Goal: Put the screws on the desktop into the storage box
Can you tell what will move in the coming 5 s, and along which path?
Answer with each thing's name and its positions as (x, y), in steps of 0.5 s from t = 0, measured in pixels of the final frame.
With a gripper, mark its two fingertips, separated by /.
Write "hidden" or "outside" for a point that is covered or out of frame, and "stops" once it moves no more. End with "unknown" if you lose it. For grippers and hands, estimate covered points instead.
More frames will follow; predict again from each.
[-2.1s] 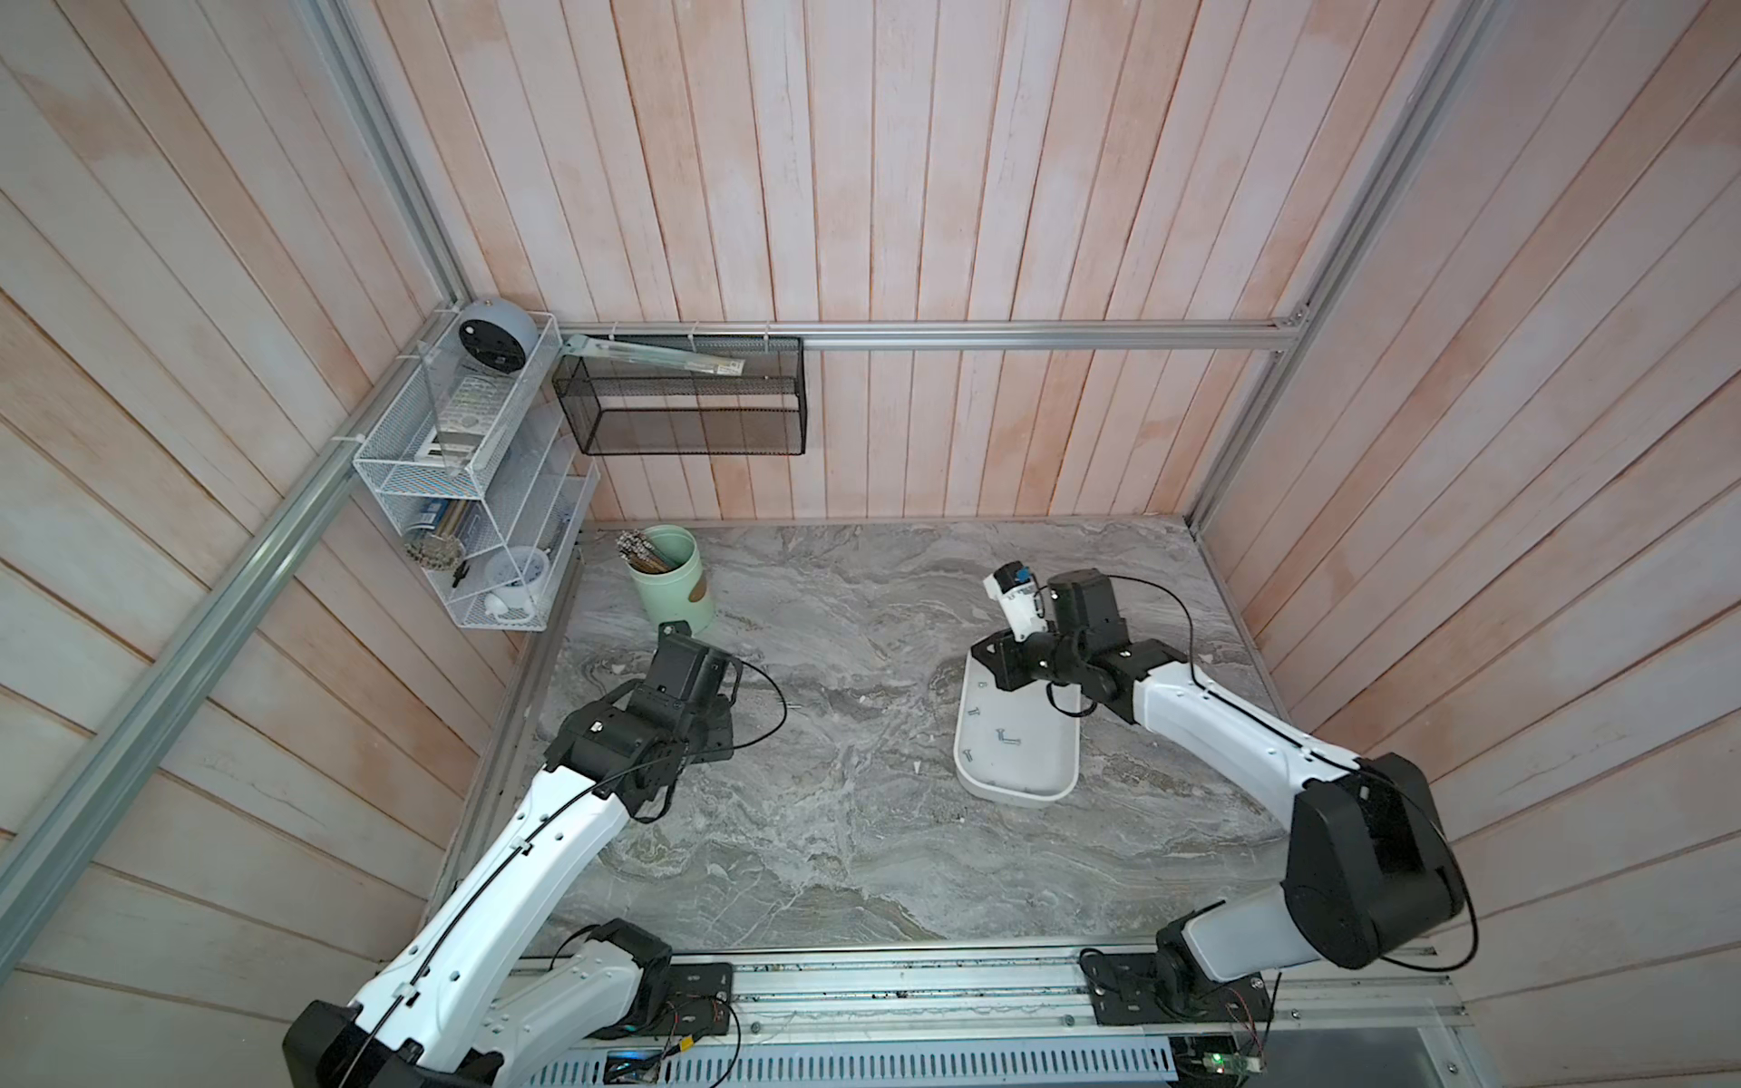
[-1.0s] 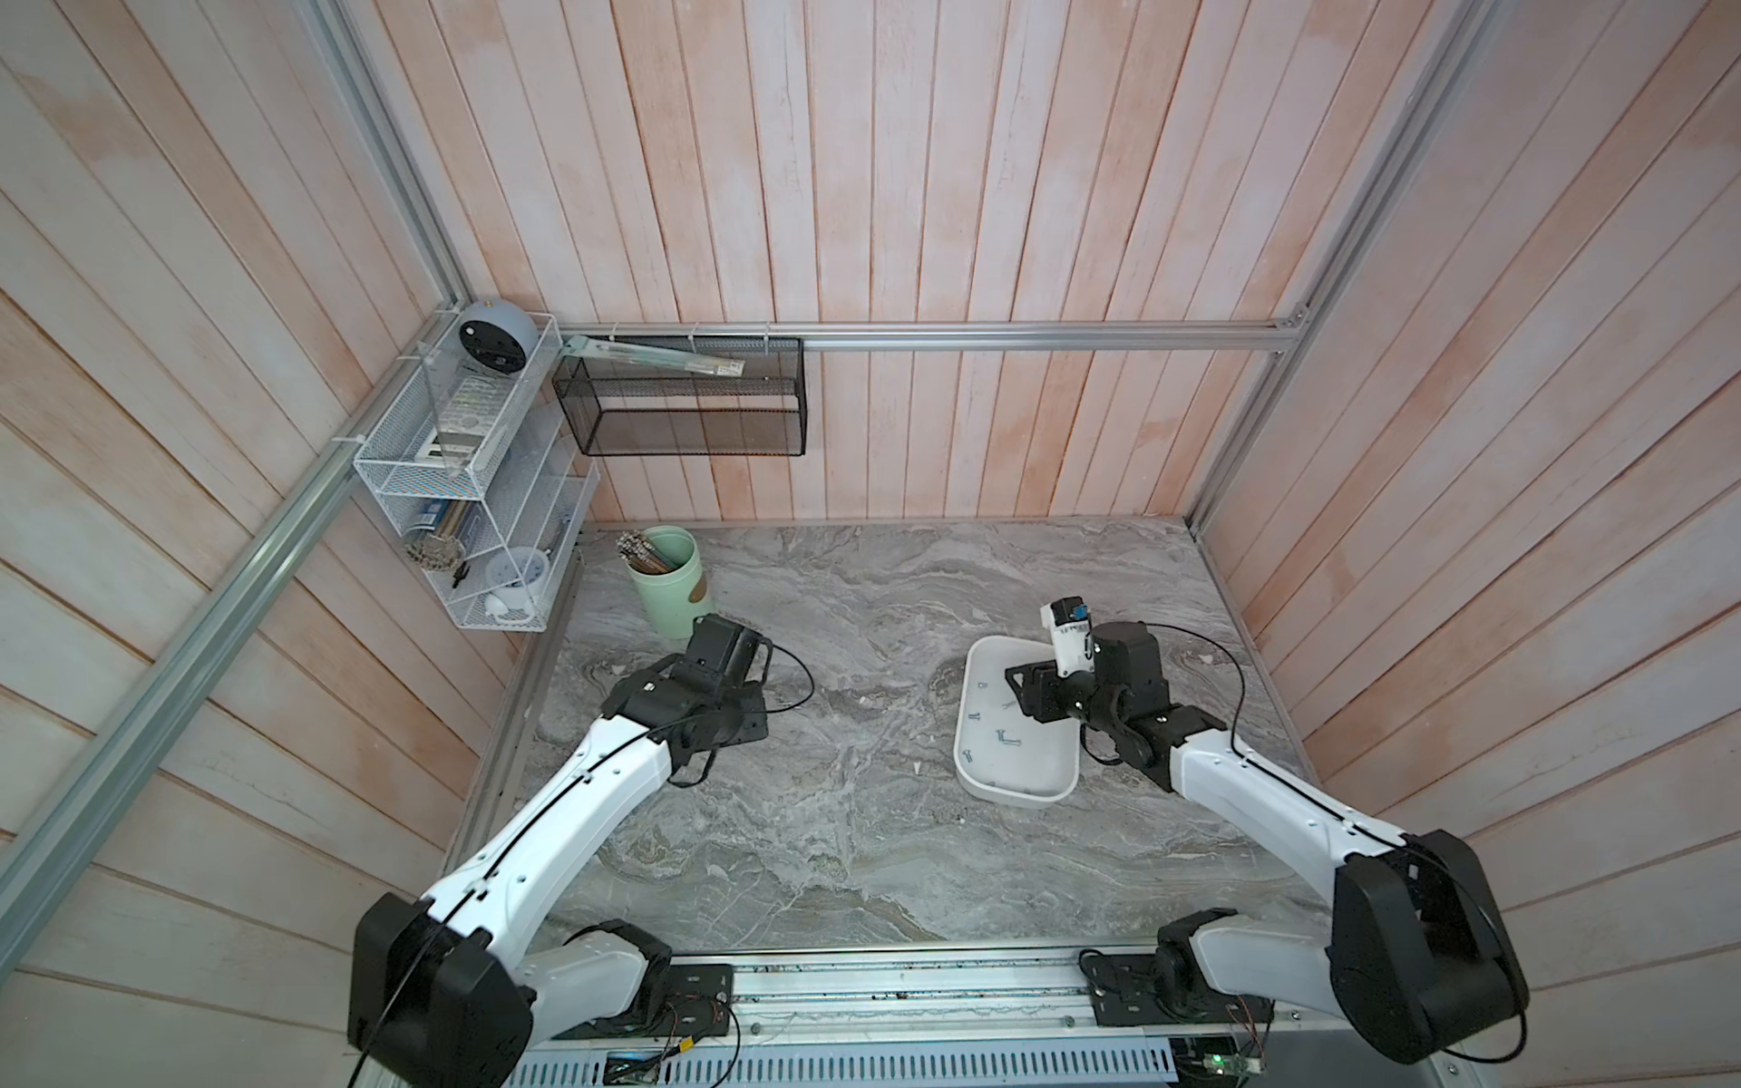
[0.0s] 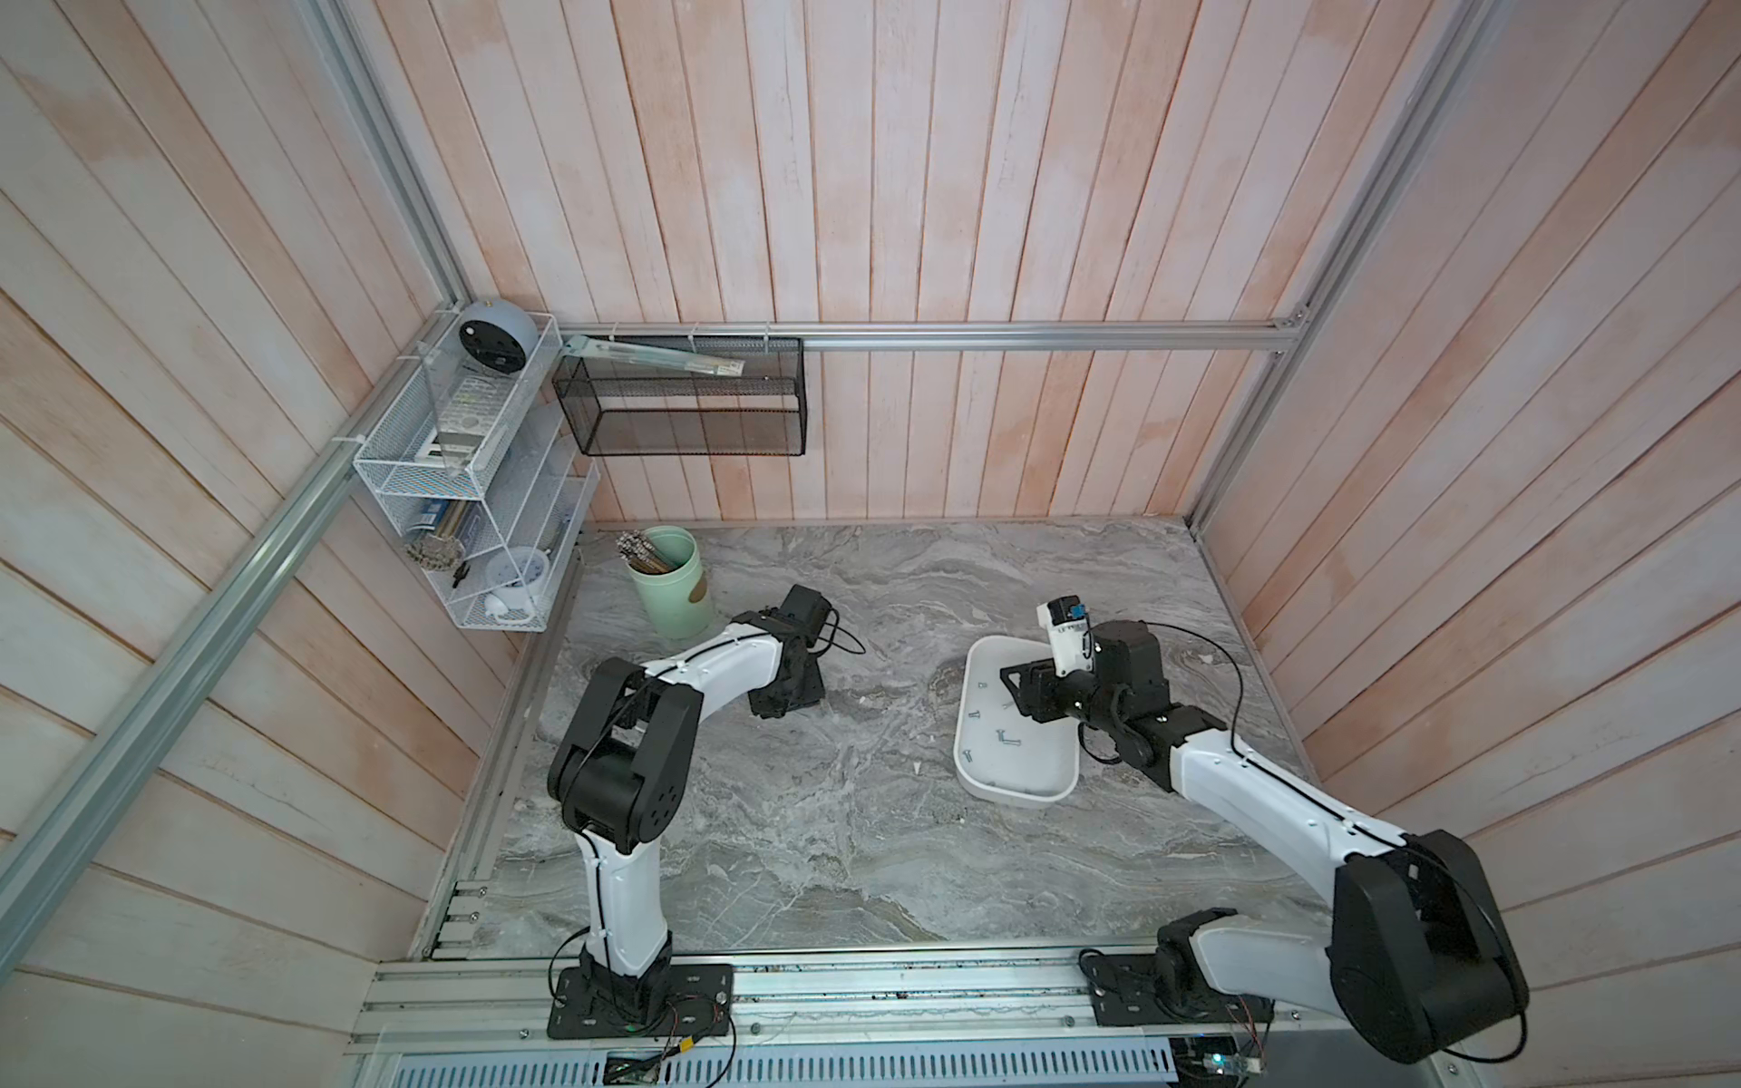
left gripper: (794, 691)/(811, 702) (789, 699)/(805, 710) (783, 709)/(799, 720) (781, 724)/(797, 734) (800, 724)/(815, 736) (820, 721)/(834, 735) (832, 706)/(845, 717) stops

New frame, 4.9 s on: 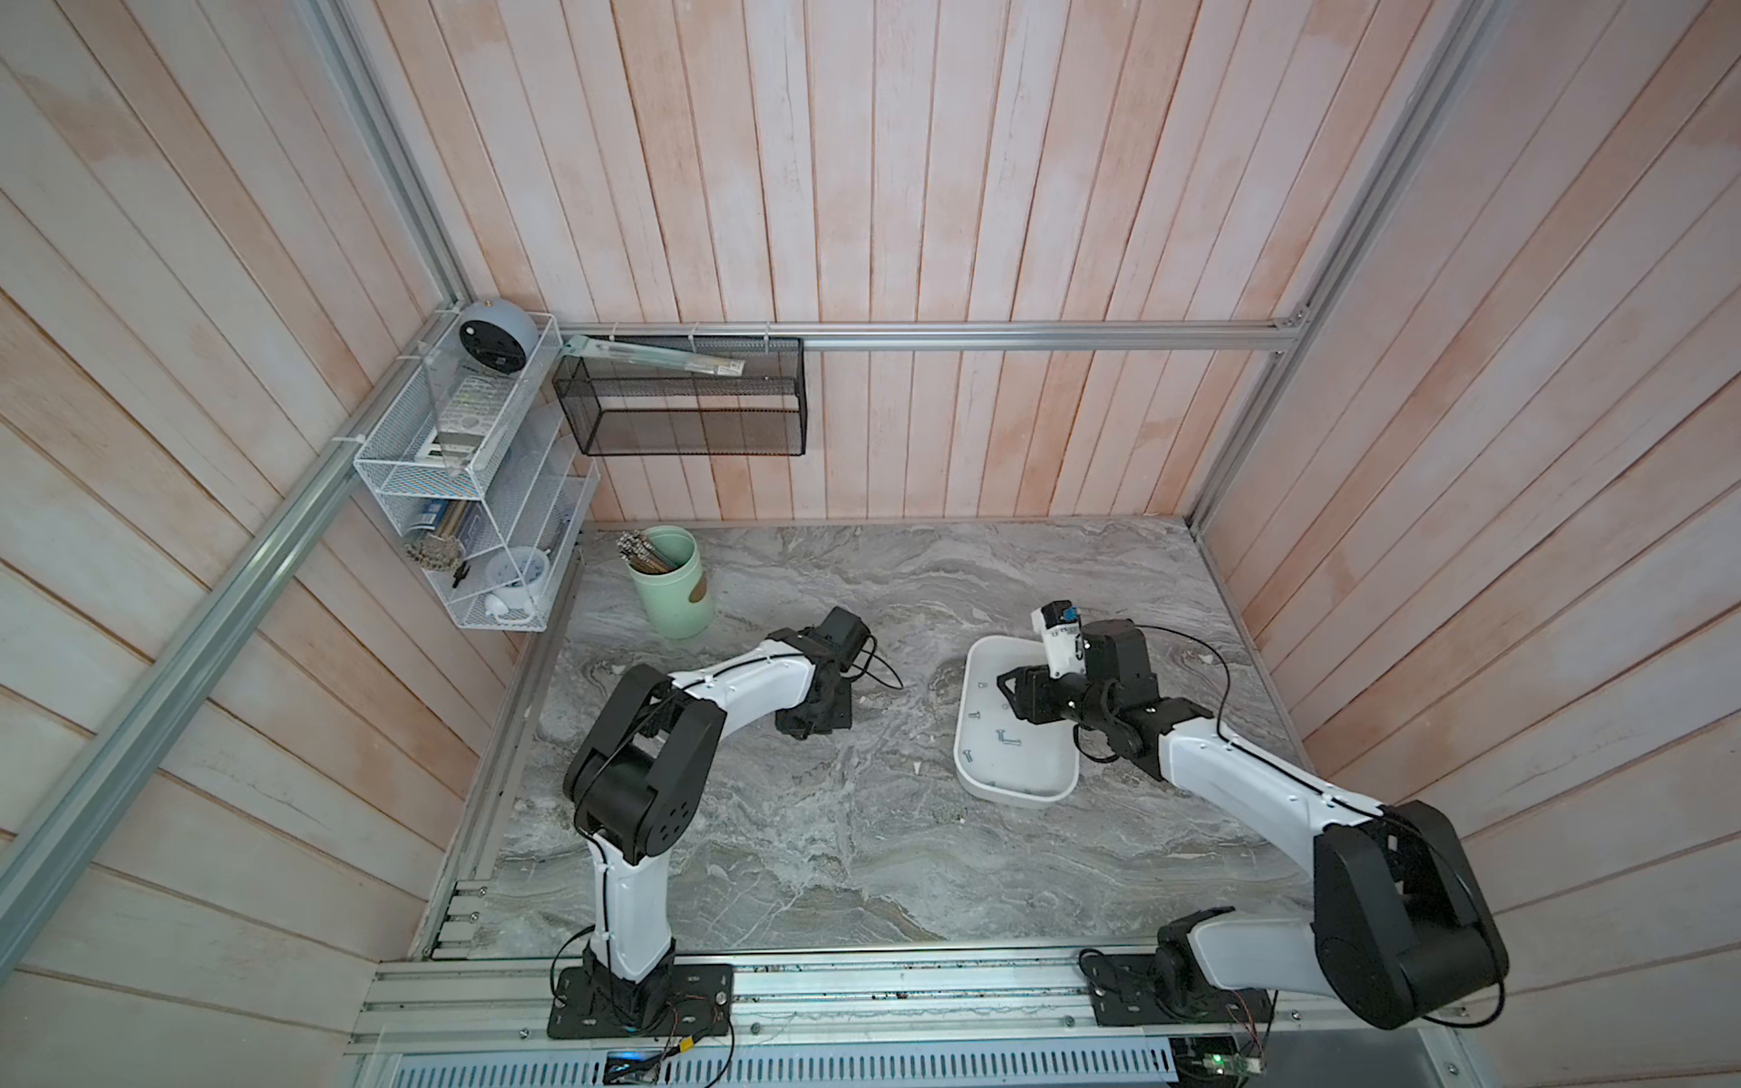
left gripper: (827, 713)/(832, 718) (885, 718)/(891, 723) (1004, 724)/(1009, 729) (1004, 721)/(1012, 734) (775, 688)/(792, 702) (708, 731)/(727, 747) stops
right gripper: (996, 685)/(1004, 672) (1026, 674)/(1034, 660) (1091, 656)/(1099, 642) (1085, 658)/(1094, 645) (969, 650)/(977, 636) (824, 684)/(832, 670) (782, 700)/(792, 686) (767, 717)/(779, 706) stops

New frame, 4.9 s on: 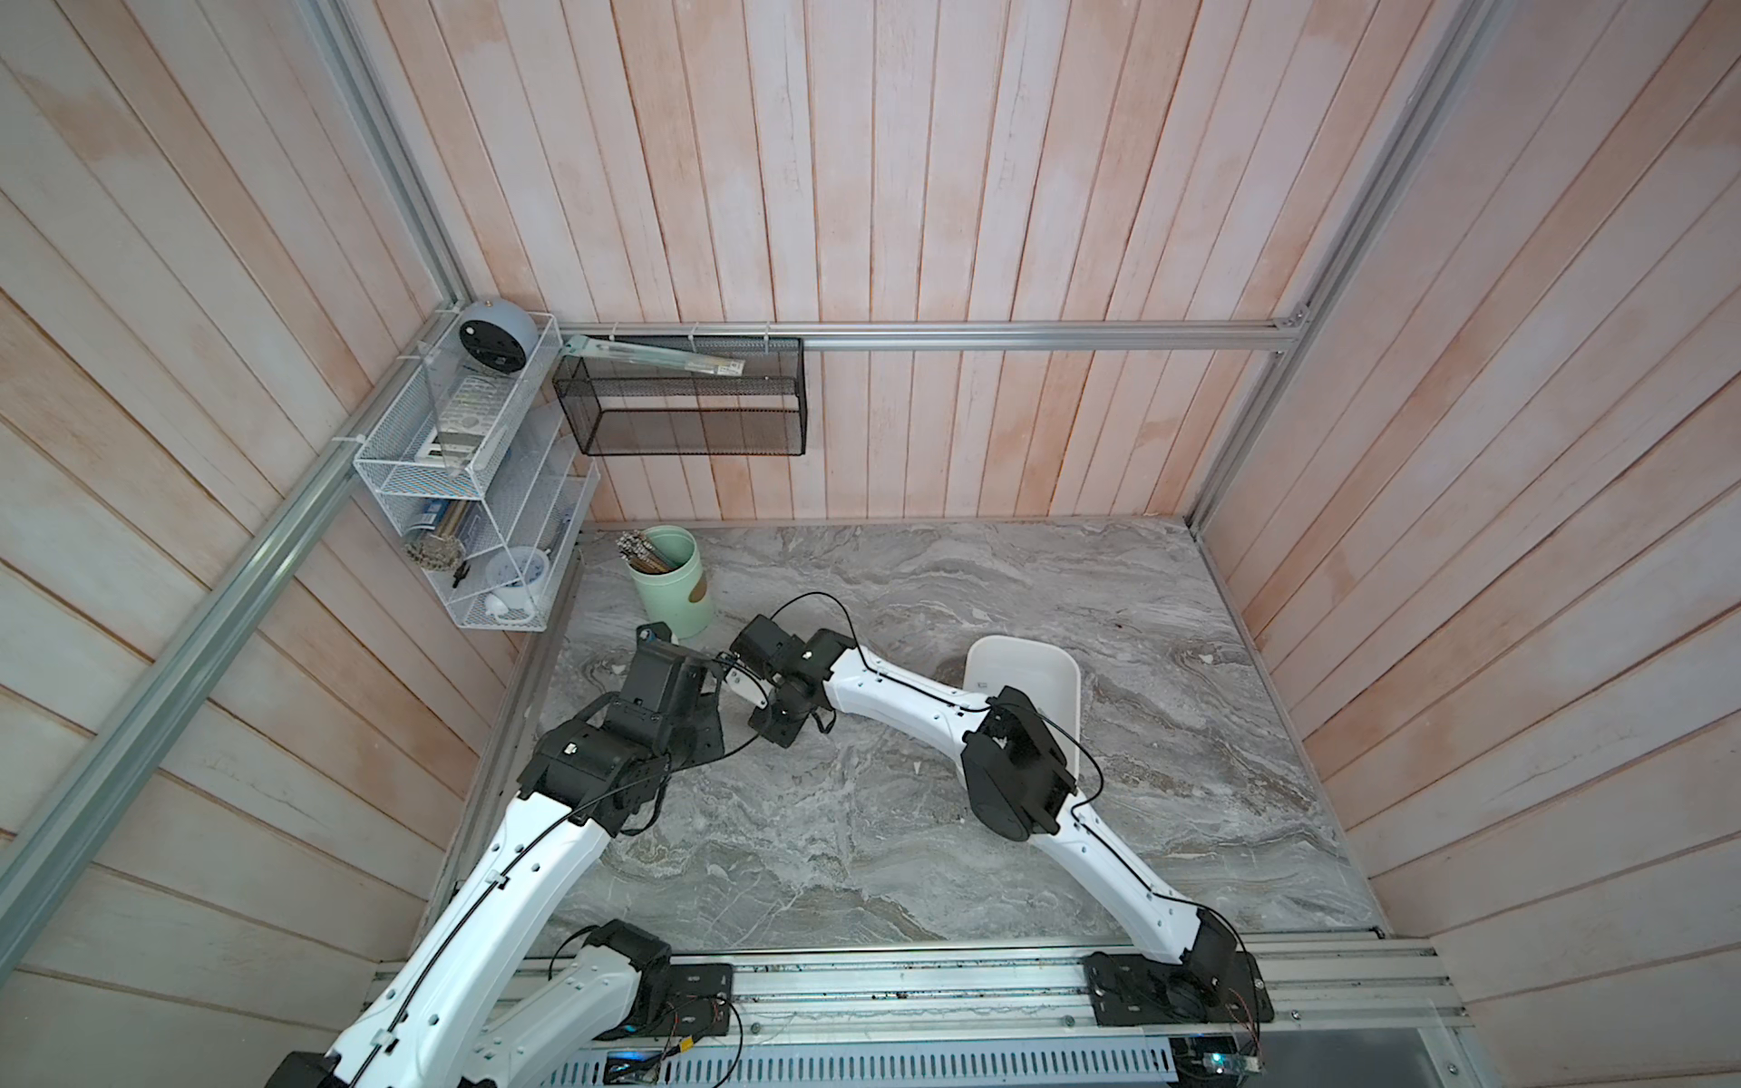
left gripper: (696, 737)/(715, 753) (696, 737)/(715, 753) (696, 737)/(715, 753) (696, 737)/(715, 753) (700, 737)/(719, 753) (705, 733)/(724, 749) (710, 729)/(729, 746) (734, 715)/(752, 729) (759, 699)/(776, 712) (785, 684)/(801, 695) (782, 683)/(798, 694)
right gripper: (770, 724)/(775, 718) (770, 724)/(775, 718) (780, 720)/(785, 714) (797, 700)/(803, 695) (873, 673)/(879, 667) (935, 682)/(942, 675) (997, 690)/(1005, 682) stops

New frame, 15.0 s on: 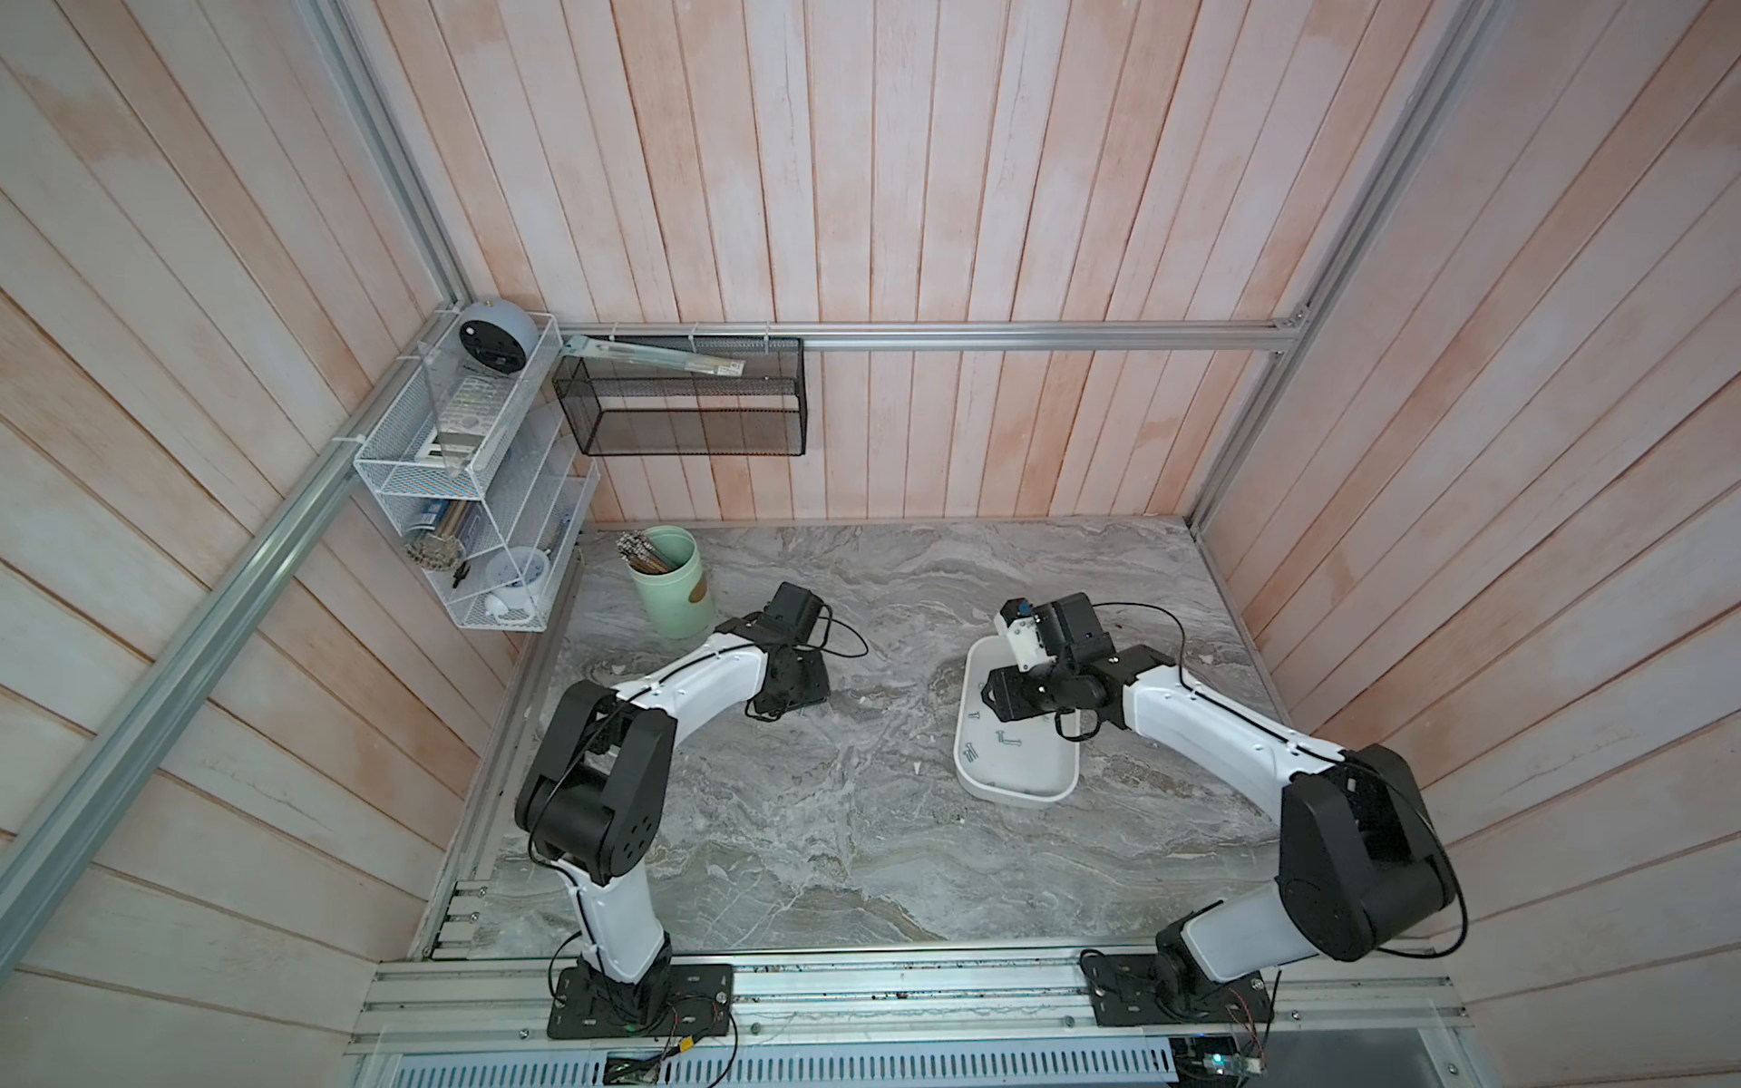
left gripper: (800, 688)/(816, 699) (789, 704)/(805, 715) (793, 710)/(809, 721) (802, 711)/(819, 721) (814, 714)/(828, 725) (818, 718)/(828, 724) (821, 718)/(827, 724) (824, 720)/(829, 726) (860, 717)/(866, 722) (934, 691)/(940, 697) (914, 691)/(921, 703)
right gripper: (982, 699)/(990, 685) (982, 704)/(990, 691) (982, 704)/(990, 691) (982, 704)/(990, 691) (980, 707)/(988, 693) (979, 709)/(987, 696) (979, 710)/(987, 696) (979, 710)/(987, 696) (997, 698)/(1005, 684) (1063, 650)/(1071, 637) (1047, 652)/(1055, 638)

